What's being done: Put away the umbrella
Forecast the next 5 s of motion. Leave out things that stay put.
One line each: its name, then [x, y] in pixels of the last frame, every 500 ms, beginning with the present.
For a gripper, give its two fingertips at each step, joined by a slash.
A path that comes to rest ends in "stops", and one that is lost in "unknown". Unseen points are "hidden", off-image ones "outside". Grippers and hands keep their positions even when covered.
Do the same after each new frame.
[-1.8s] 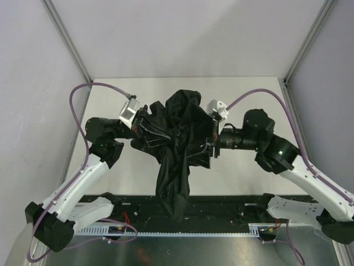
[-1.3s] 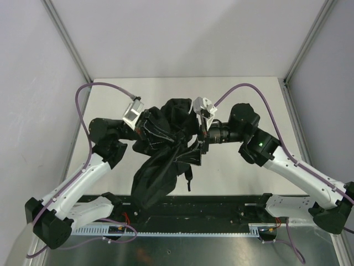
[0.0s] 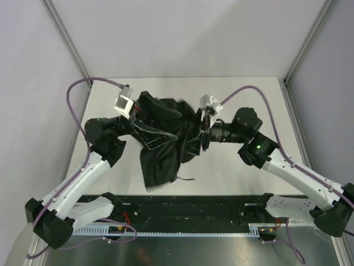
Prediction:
black folding umbrella: [169, 141] [178, 154] [194, 149] [207, 147] [206, 155] [206, 158] [206, 158] [205, 159] [204, 160] [202, 162] [199, 163]
robot's left gripper: [181, 114]/[177, 134] [167, 101]/[167, 110] [169, 124]/[180, 128] [176, 147]/[190, 150] [179, 162]/[182, 163] [177, 170]/[177, 170] [171, 173]/[185, 176] [173, 177]/[173, 177] stops
robot's right gripper: [171, 147]/[172, 135] [184, 146]/[186, 141] [198, 127]/[204, 126] [200, 142]/[205, 140] [196, 152]/[201, 150] [197, 156]/[210, 149] [198, 155]/[212, 149] [196, 154]/[212, 147] [197, 151]/[215, 146] [193, 159]/[210, 154] [195, 161]/[208, 156]

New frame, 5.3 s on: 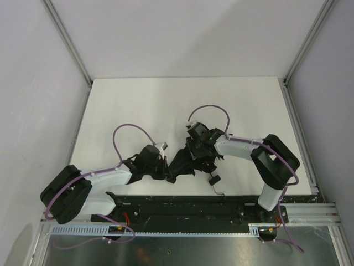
black folding umbrella: [196, 161] [198, 165] [198, 153] [201, 144] [230, 114] [246, 91] [204, 122] [188, 137] [183, 144] [183, 147] [184, 147]
robot's left gripper: [172, 176]/[172, 176] [171, 177]/[171, 177] [178, 166]/[178, 166] [175, 147]/[178, 147] [154, 137]/[165, 138] [155, 143]/[165, 145] [147, 150]/[158, 151] [142, 155]/[154, 153] [154, 165]/[164, 153] [161, 161]/[165, 146] [171, 158]/[173, 149]
robot's right gripper: [194, 158]/[201, 155] [198, 160]/[202, 158] [195, 150]/[197, 148] [199, 140]/[200, 140] [229, 107]/[231, 109] [244, 84]/[251, 83] [189, 135]/[190, 130] [176, 150]/[179, 145] [169, 153]/[172, 150] [170, 159]/[172, 157] [169, 159]/[172, 157]

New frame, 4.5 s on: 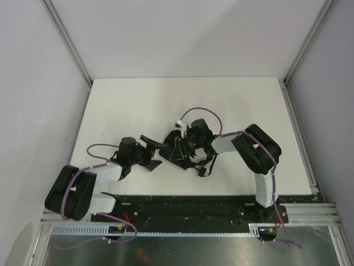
black folding umbrella: [183, 147] [184, 147] [184, 147] [184, 145] [186, 143] [187, 142] [187, 138] [185, 131] [184, 121] [191, 124] [181, 134]
robot's left gripper: [161, 161]/[165, 145] [172, 157]/[173, 150] [173, 156]/[174, 152] [173, 150]/[174, 147] [174, 150]/[175, 148] [176, 147]/[177, 145] [178, 148]/[178, 148] [177, 144]/[176, 145] [177, 129]/[176, 128] [177, 110]/[176, 109] [174, 115]/[174, 115]
robot's right gripper: [170, 159]/[172, 157] [169, 159]/[172, 157] [183, 156]/[196, 152] [205, 163]/[216, 173] [203, 154]/[211, 166] [203, 162]/[203, 162] [214, 149]/[214, 149] [213, 142]/[213, 142] [212, 142]/[212, 142] [210, 155]/[210, 155] [214, 150]/[216, 151]

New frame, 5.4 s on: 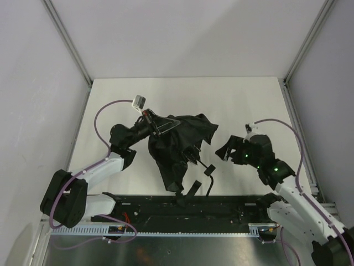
black folding umbrella: [180, 146] [179, 146] [180, 140] [205, 110] [209, 103] [211, 104] [211, 109] [211, 112] [212, 110] [213, 107] [215, 103]
robot's left gripper: [180, 121]/[179, 121] [181, 124]/[181, 124] [177, 122]/[177, 121] [147, 103]/[153, 109] [174, 140]/[183, 142] [150, 122]/[150, 122] [138, 108]/[144, 109] [187, 145]/[191, 152] [189, 156]/[192, 167] [189, 150]/[192, 161] [199, 165]/[199, 165]
robot's right gripper: [216, 152]/[229, 154] [189, 164]/[200, 156] [188, 155]/[190, 154] [213, 125]/[215, 125] [217, 117]/[218, 118] [229, 113]/[230, 114] [226, 115]/[226, 115] [221, 121]/[221, 120] [224, 118]/[223, 117] [224, 117]/[224, 117] [226, 116]/[225, 115]

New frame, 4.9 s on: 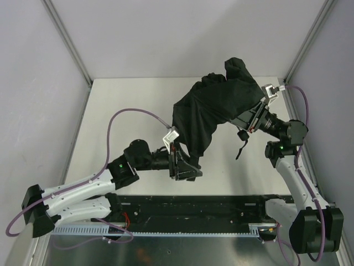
black folding umbrella: [215, 106] [217, 96] [217, 100] [216, 102] [211, 106] [204, 112] [202, 115] [205, 113] [205, 111] [204, 114] [201, 116]
robot's left gripper: [201, 166]/[202, 172] [161, 136]/[161, 136] [158, 142]/[163, 144] [137, 129]/[152, 131] [154, 126]/[162, 119] [182, 116]/[187, 109] [188, 113]/[193, 108] [194, 108]/[194, 108] [177, 106]/[177, 106] [172, 111]/[172, 111] [174, 112]/[172, 113]
robot's right gripper: [225, 116]/[225, 115] [234, 112]/[235, 111] [232, 116]/[233, 115] [216, 119]/[219, 117] [215, 119]/[219, 118] [195, 135]/[198, 132] [192, 136]/[195, 134] [189, 138]/[192, 136] [202, 153]/[209, 142] [193, 146]/[190, 140] [181, 154]/[179, 151]

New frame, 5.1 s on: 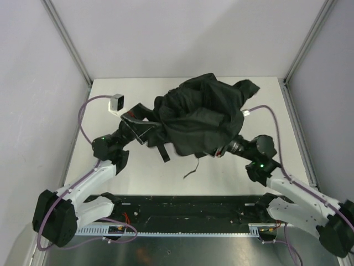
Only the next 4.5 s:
black folding umbrella: [200, 116] [196, 150] [214, 168] [214, 163] [210, 151] [206, 137] [203, 133] [202, 132] [201, 131] [200, 129]
robot's left gripper: [171, 114]/[164, 123] [147, 123]/[153, 125] [168, 140]/[175, 140] [200, 163]/[211, 165] [210, 156]/[210, 156] [199, 120]/[199, 120] [196, 127]/[196, 127] [195, 124]/[198, 125] [161, 123]/[174, 124] [169, 152]/[181, 144]
robot's right gripper: [191, 142]/[191, 140] [208, 131]/[211, 129] [203, 139]/[208, 137] [220, 141]/[239, 144] [224, 151]/[242, 153] [213, 154]/[229, 155] [217, 143]/[226, 144] [204, 151]/[207, 151] [203, 149]/[206, 149] [199, 142]/[202, 142]

